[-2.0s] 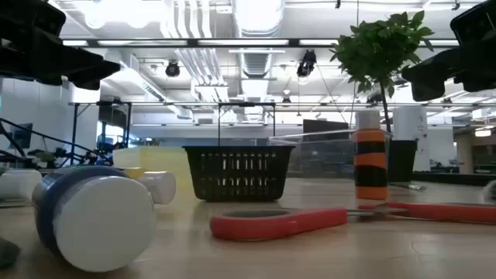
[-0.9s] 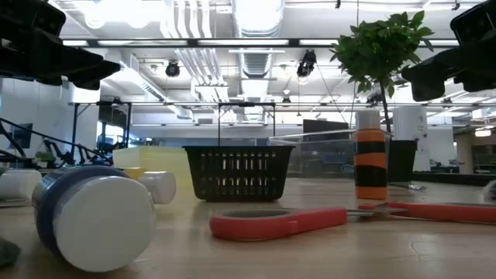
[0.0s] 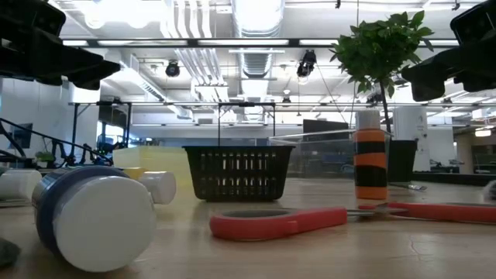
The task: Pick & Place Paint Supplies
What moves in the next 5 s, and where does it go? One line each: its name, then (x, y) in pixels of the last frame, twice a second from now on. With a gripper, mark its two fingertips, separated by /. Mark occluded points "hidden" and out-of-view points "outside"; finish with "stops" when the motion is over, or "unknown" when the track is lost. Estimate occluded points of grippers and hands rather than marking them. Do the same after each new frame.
orange paint bottle with black stripes: (370, 155) (370, 155) (370, 155) (370, 155) (370, 155) (370, 155) (370, 155) (370, 155) (370, 155) (370, 155) (359, 143)
robot's left gripper: (118, 69)/(102, 62) (118, 69)/(102, 62) (120, 50)/(104, 33) (120, 36)/(104, 20) outside outside (178, 6)/(166, 1) outside stops
robot's right gripper: (438, 60)/(404, 75) (432, 16)/(401, 43) outside/(403, 20) outside/(407, 6) outside (362, 33)/(347, 51) (386, 76)/(360, 89) (383, 109)/(356, 114) (383, 117)/(357, 121) (380, 125)/(355, 127) (371, 126)/(361, 126)

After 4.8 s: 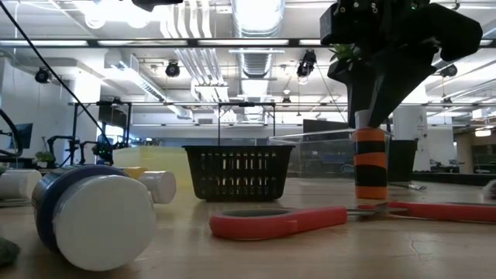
orange paint bottle with black stripes: (370, 155) (341, 124) (279, 100) (262, 118) (260, 135) (259, 148) (260, 155) stops
robot's left gripper: (184, 0)/outside (184, 0)/outside (184, 6)/outside (184, 6)/outside (184, 8)/(176, 0) (184, 8)/(176, 0) (184, 8)/(176, 1) (184, 9)/(176, 1) (182, 13)/(173, 6) (171, 36)/(158, 27) (62, 69)/(26, 41)
robot's right gripper: (373, 126)/(356, 127) (353, 101)/(344, 103) (274, 60)/(271, 63) (265, 97)/(261, 98) (261, 109)/(258, 111) (261, 123)/(257, 124) (262, 129)/(258, 129) (263, 129)/(256, 130) (259, 113)/(250, 116) (275, 26)/(263, 42) outside/(300, 3)

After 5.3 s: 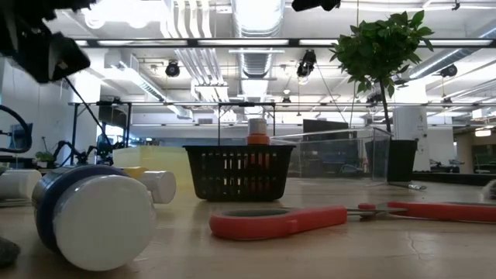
dark green paint bottle: (6, 185) (6, 185) (6, 185) (23, 176) (64, 152) (105, 128) (109, 146) (77, 159) (23, 183) (19, 183) (19, 183)
robot's left gripper: (47, 85)/(13, 59) (43, 174)/(7, 171) (49, 189)/(18, 193) (48, 186)/(32, 188) (132, 90)/(132, 89) (121, 99)/(123, 95) (122, 124)/(125, 122) (113, 133)/(115, 129) (111, 137)/(109, 134) (103, 108)/(96, 104) (52, 148)/(42, 144)
robot's right gripper: outside/(299, 6) outside outside outside outside outside outside outside outside outside outside

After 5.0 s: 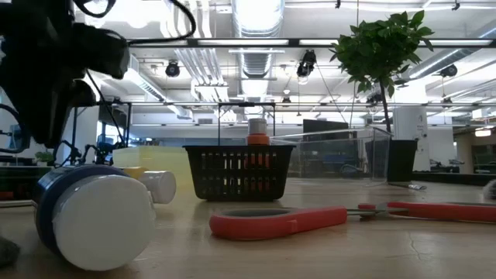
dark green paint bottle: (19, 183) (19, 183) (20, 180) (19, 180) (12, 184) (4, 184) (4, 184) (4, 184) (4, 184) (5, 184) (77, 157)
robot's left gripper: (52, 148)/(42, 144) (68, 169)/(58, 170) (70, 177)/(58, 178) (64, 177)/(51, 177) (56, 170)/(41, 169) (48, 174)/(26, 174) (51, 175)/(29, 175) (58, 176)/(25, 176) (50, 188)/(15, 190) (46, 190)/(25, 191) (129, 143)/(120, 144)

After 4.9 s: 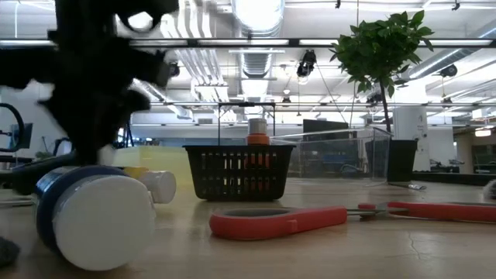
dark green paint bottle: (56, 170) (124, 127) (132, 127) (133, 143) (134, 155) (134, 155) (134, 155) (134, 155) (134, 155) (134, 155) (144, 143)
robot's left gripper: (106, 165)/(94, 167) (154, 100)/(153, 95) (138, 98)/(139, 94) (141, 123)/(144, 119) (142, 127)/(143, 124) (141, 128)/(145, 121) (146, 100)/(143, 93) (141, 68)/(124, 58) (148, 110)/(128, 109) (147, 124)/(128, 124) (145, 123)/(136, 124)
robot's right gripper: outside outside outside outside outside outside outside outside outside outside/(339, 6) outside/(339, 6)

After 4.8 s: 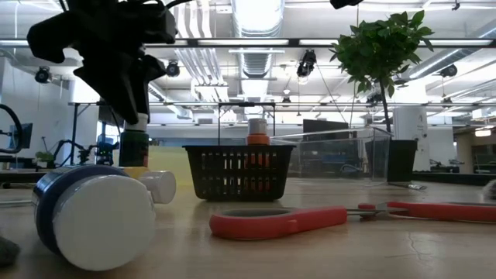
dark green paint bottle: (134, 155) (159, 126) (179, 114) (196, 114) (213, 113) (222, 120) (224, 138) (227, 153) (228, 156) stops
robot's left gripper: (146, 124)/(135, 124) (164, 103)/(156, 102) (193, 66)/(188, 63) (209, 65)/(205, 61) (220, 84)/(216, 81) (227, 90)/(224, 87) (228, 107)/(225, 105) (229, 127)/(226, 127) (234, 126)/(228, 124) (240, 100)/(236, 97) (218, 33)/(207, 18)
robot's right gripper: outside/(339, 6) outside outside outside/(374, 2) outside/(375, 3) outside/(375, 2) outside/(375, 2) outside/(375, 3) outside/(376, 6) stops

